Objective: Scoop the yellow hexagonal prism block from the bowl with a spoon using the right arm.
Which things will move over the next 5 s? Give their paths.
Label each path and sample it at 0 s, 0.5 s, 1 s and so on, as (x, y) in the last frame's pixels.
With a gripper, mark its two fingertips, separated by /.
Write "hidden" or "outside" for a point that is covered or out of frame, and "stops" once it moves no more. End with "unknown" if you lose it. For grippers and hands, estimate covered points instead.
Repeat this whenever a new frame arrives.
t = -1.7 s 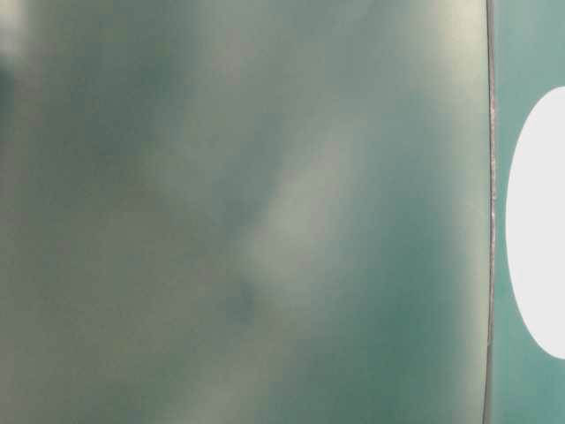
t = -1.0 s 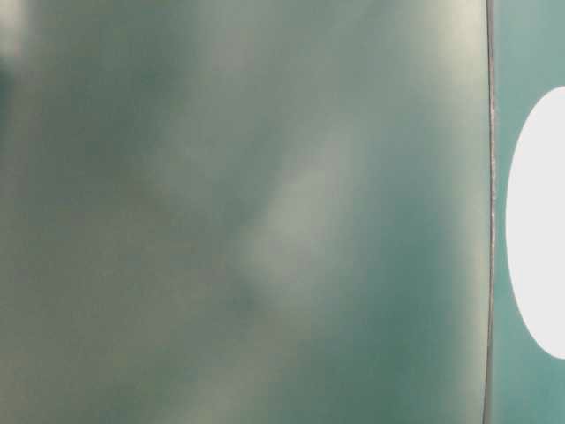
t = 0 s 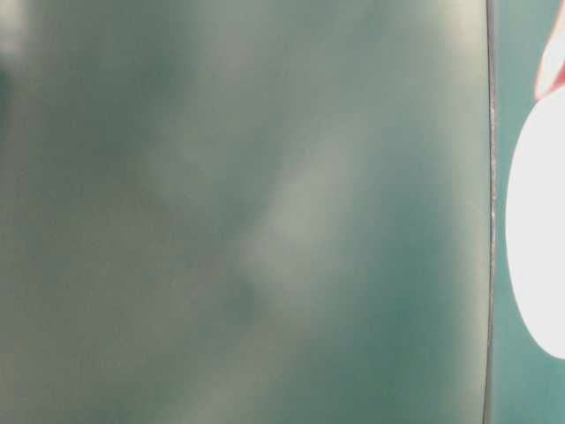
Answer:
red plastic spoon: (554, 57) (509, 68) (464, 79) (463, 92) (496, 107) (539, 119) (551, 143) (547, 181) (534, 209) (429, 220) (377, 195)
robot's right gripper: outside outside/(424, 2) (381, 47)/(388, 65) (431, 82)/(433, 95) (470, 101)/(466, 118) (519, 122)/(508, 135) (528, 159)/(515, 167) (528, 193)/(512, 196) (511, 220)/(495, 219) (419, 224)/(412, 224) (329, 198)/(330, 204)

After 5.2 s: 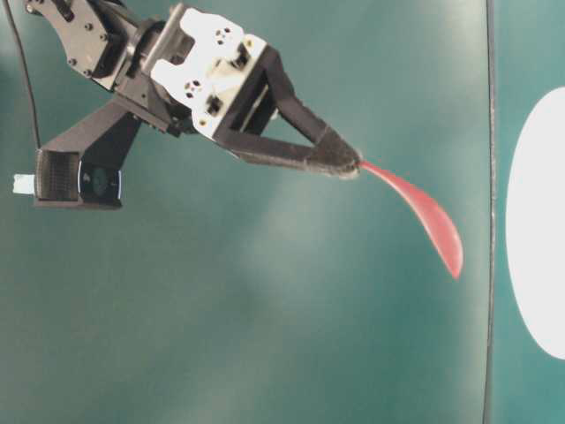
red plastic spoon: (385, 176) (388, 119) (391, 62) (402, 44) (451, 16) (469, 7) (464, 13) (460, 25) (477, 53) (485, 70) (499, 81)
robot's right gripper: (342, 176)/(344, 184) (343, 122)/(347, 132) (346, 54)/(352, 68) (359, 35)/(364, 50) outside/(402, 17) outside/(413, 8) outside/(413, 18) (424, 13)/(419, 30) (452, 54)/(444, 68) (449, 64)/(440, 77) (460, 81)/(450, 92)

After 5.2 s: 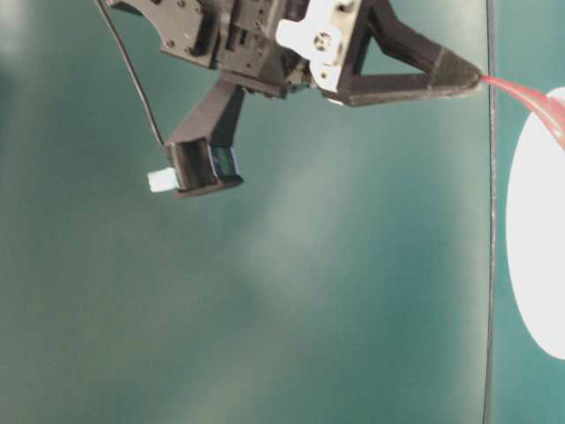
red plastic spoon: (506, 86) (536, 98) (550, 119) (554, 150) (555, 172) (555, 186) (534, 188) (513, 190) (465, 186) (388, 174) (357, 172)
yellow hexagonal block: hidden hidden hidden hidden hidden hidden hidden hidden (500, 266) (417, 253) (388, 250)
robot's right gripper: (473, 90)/(462, 99) (513, 109)/(497, 117) (533, 132)/(514, 137) (543, 163)/(522, 165) (542, 194)/(521, 192) (548, 201)/(526, 197) (553, 201)/(530, 197) (519, 199)/(500, 195) (447, 183)/(436, 183) (355, 165)/(353, 168) (322, 163)/(324, 166)

